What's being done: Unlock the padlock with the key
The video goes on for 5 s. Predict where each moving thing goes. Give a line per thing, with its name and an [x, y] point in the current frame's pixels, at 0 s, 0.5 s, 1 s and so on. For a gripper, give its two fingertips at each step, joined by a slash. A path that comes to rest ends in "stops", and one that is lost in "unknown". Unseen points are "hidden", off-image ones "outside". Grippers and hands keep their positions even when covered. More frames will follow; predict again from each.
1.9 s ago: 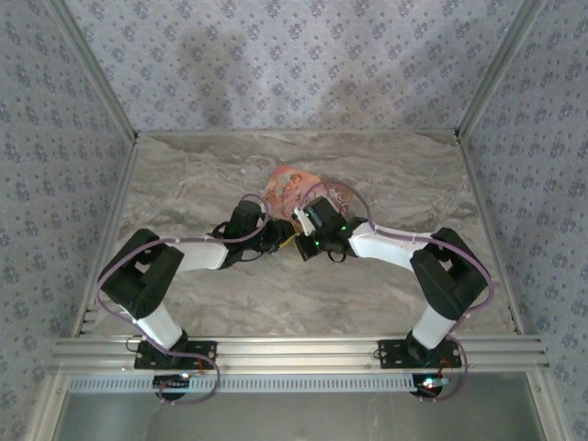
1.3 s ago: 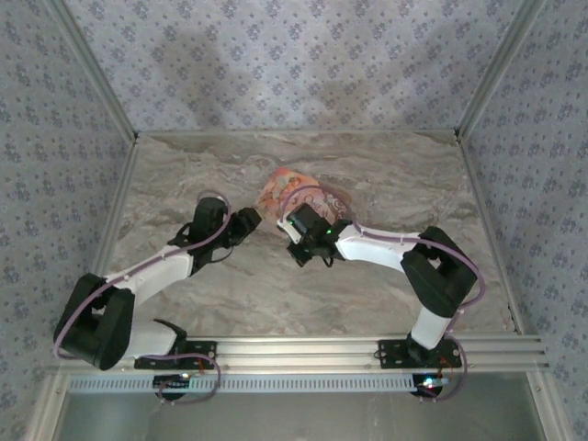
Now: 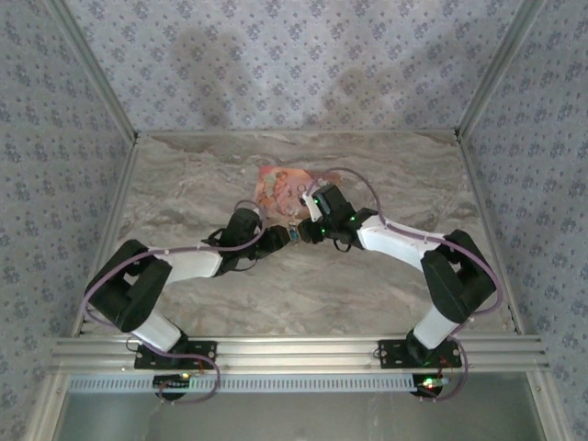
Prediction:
pink printed pouch: [296, 193] [296, 189] [298, 186] [298, 181] [299, 178] [300, 177] [300, 177] [298, 175] [295, 172] [297, 176] [302, 182]
small brass padlock: [293, 220] [296, 219] [300, 215] [305, 207] [307, 204] [308, 203] [307, 203] [306, 201] [305, 198] [303, 202] [303, 208]
robot's left gripper: [276, 243]/[288, 236] [284, 235]/[297, 230] [298, 224]/[306, 222] [307, 217]/[310, 216] [311, 213]/[318, 211] [312, 210]/[320, 208] [312, 210]/[319, 208] [311, 210]/[318, 207] [309, 205]/[310, 204] [307, 208]/[308, 207] [308, 219]/[309, 218]
robot's right gripper: [302, 230]/[311, 226] [305, 228]/[315, 225] [306, 229]/[316, 225] [313, 234]/[322, 231] [330, 224]/[339, 224] [333, 225]/[341, 225] [332, 213]/[337, 214] [322, 214]/[326, 214] [317, 219]/[321, 219] [320, 227]/[324, 228] [318, 225]/[324, 227]

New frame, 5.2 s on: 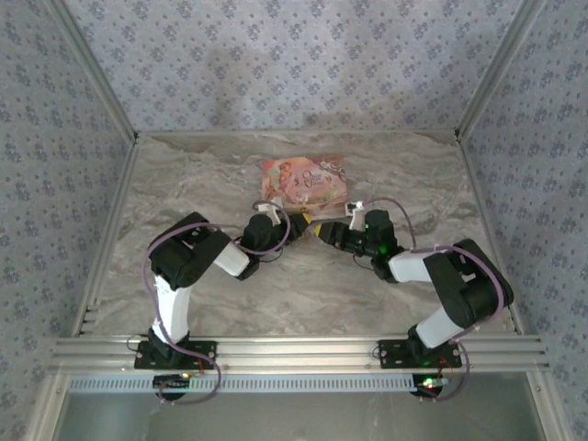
small brass padlock: [303, 209] [302, 210] [301, 210] [300, 211] [300, 216] [300, 221] [300, 222] [299, 221] [297, 221] [294, 223] [293, 224]
robot's left gripper: [308, 219]/[309, 218] [310, 220]/[310, 219] [308, 218]/[309, 218] [304, 221]/[305, 220] [304, 229]/[305, 228] [303, 230]/[304, 229] [303, 230]/[303, 228] [302, 228]/[303, 227] [299, 231]/[302, 227] [297, 232]/[298, 231] [297, 232]/[297, 231]
robot's right gripper: [316, 229]/[321, 231] [313, 232]/[317, 234] [313, 228]/[313, 228] [311, 229]/[313, 231] [312, 240]/[322, 239] [305, 242]/[317, 239] [303, 243]/[313, 238] [303, 241]/[310, 238] [303, 243]/[304, 242] [299, 244]/[299, 244] [297, 244]/[306, 240]

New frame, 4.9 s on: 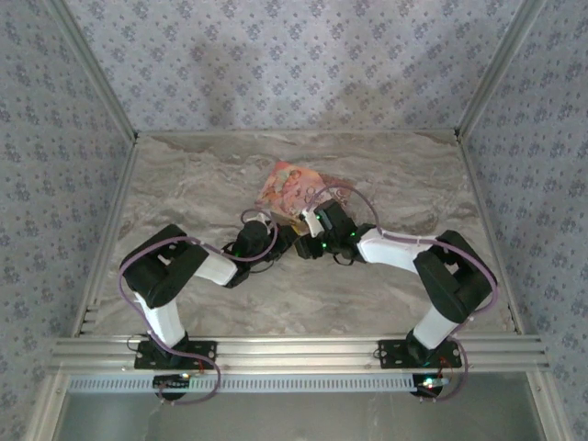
pink printed pouch: [302, 195] [300, 194] [297, 192] [297, 191] [297, 190] [299, 187] [303, 180] [307, 172] [311, 178] [316, 184] [318, 186]
small brass padlock: [293, 224] [291, 222] [288, 220] [288, 219] [288, 219] [292, 214] [298, 206] [303, 200] [307, 205] [309, 211] [309, 212]
key with blue tag: hidden hidden hidden [290, 231] [288, 229] [294, 226] [298, 229] [300, 228] [302, 230] stops
robot's left gripper: [297, 232]/[297, 232] [296, 231]/[296, 230] [292, 229]/[293, 228] [281, 242]/[287, 234] [267, 234]/[275, 226] [278, 234]/[289, 227] [295, 219]/[303, 215] [308, 210]/[309, 210] [308, 212]/[309, 211] [311, 221]/[312, 220] [309, 222]/[310, 222]
robot's right gripper: [297, 247]/[306, 243] [296, 243]/[307, 238] [295, 239]/[296, 238] [294, 244]/[301, 241] [295, 240]/[305, 235] [306, 227]/[315, 224] [307, 225]/[316, 223] [311, 227]/[320, 225] [319, 226]/[329, 224] [310, 234]/[322, 230] [306, 233]/[318, 227]

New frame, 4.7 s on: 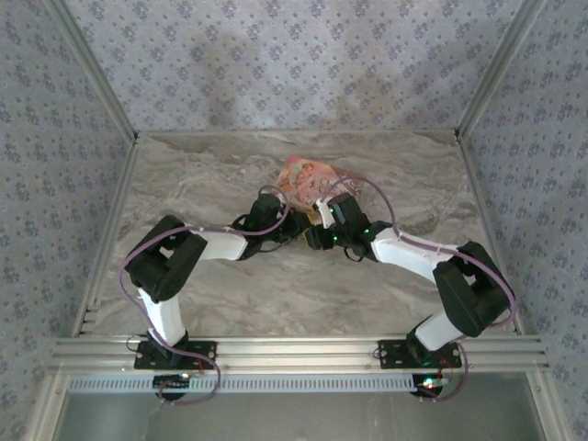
pink printed pouch: [318, 186] [318, 186] [317, 186] [315, 186] [313, 186] [312, 188] [309, 190] stops
small brass padlock: [310, 212] [309, 211] [308, 211] [306, 211] [304, 211] [301, 214] [297, 218] stops
robot's left gripper: [311, 223]/[312, 222] [309, 223]/[310, 222] [309, 218]/[310, 217] [308, 218]/[309, 217] [305, 220]/[306, 219] [303, 219]/[304, 218] [283, 229]/[290, 222] [284, 234]/[291, 228] [294, 227]/[294, 227] stops
robot's right gripper: [309, 235]/[320, 230] [306, 234]/[318, 228] [308, 236]/[320, 230] [309, 226]/[311, 226] [302, 233]/[312, 229] [306, 230]/[307, 230] [300, 242]/[301, 242] [296, 245]/[297, 245] [300, 242]/[301, 242] [299, 240]/[308, 236] [294, 241]/[303, 236]

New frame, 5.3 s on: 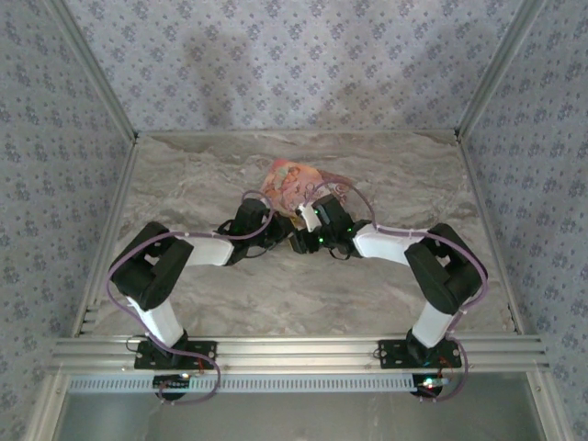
pink printed pouch: [304, 190] [301, 192] [298, 193] [296, 194] [296, 194] [296, 193] [293, 191] [291, 189] [292, 189] stops
small brass padlock: [295, 220] [291, 220] [286, 220] [283, 221] [282, 222] [282, 221] [283, 219] [283, 216] [285, 214] stops
robot's left gripper: [294, 227]/[294, 227] [292, 227]/[293, 227] [291, 227]/[291, 227] [269, 232]/[276, 224] [276, 239]/[284, 231] [285, 231]/[286, 231] [286, 229]/[286, 229] [289, 225]/[289, 225] [292, 225]/[292, 225] [293, 221]/[293, 221] [293, 220]/[293, 219]
robot's right gripper: [292, 241]/[302, 236] [297, 239]/[298, 239] [296, 241]/[296, 240] [292, 242]/[292, 241] [287, 244]/[288, 244] [292, 243]/[300, 238] [294, 241]/[299, 239] [291, 242]/[296, 240] [292, 238]/[292, 238] [292, 233]/[293, 233] [291, 231]/[292, 231]

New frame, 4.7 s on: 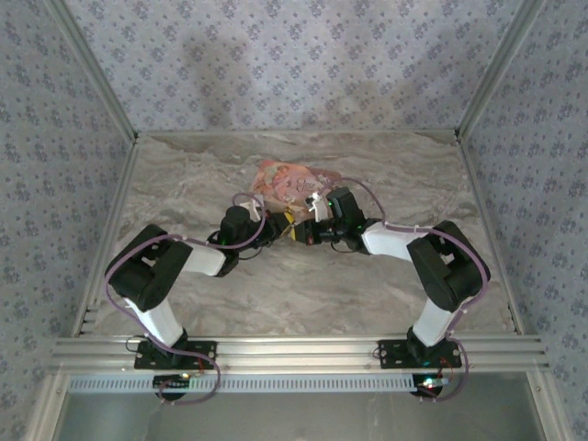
small brass padlock: [288, 211] [289, 214] [290, 217] [290, 217] [289, 217] [289, 215] [290, 218] [290, 219] [289, 219] [286, 222] [280, 225]
robot's left gripper: [293, 221]/[293, 221] [293, 221]/[293, 221] [294, 227]/[295, 227] [294, 227]/[294, 227] [294, 227]/[294, 227] [293, 224]/[293, 224] [294, 227]/[294, 226] [295, 228]/[295, 228] [294, 229]/[294, 229] [292, 231]/[292, 231] [267, 232]/[272, 224]
robot's right gripper: [291, 232]/[292, 232] [288, 234]/[294, 234] [300, 231]/[305, 231] [293, 234]/[300, 233] [299, 238]/[304, 237] [297, 234]/[298, 234] [298, 238]/[304, 237] [293, 237]/[303, 234] [297, 236]/[298, 235] [295, 238]/[295, 238] [292, 243]/[292, 243]

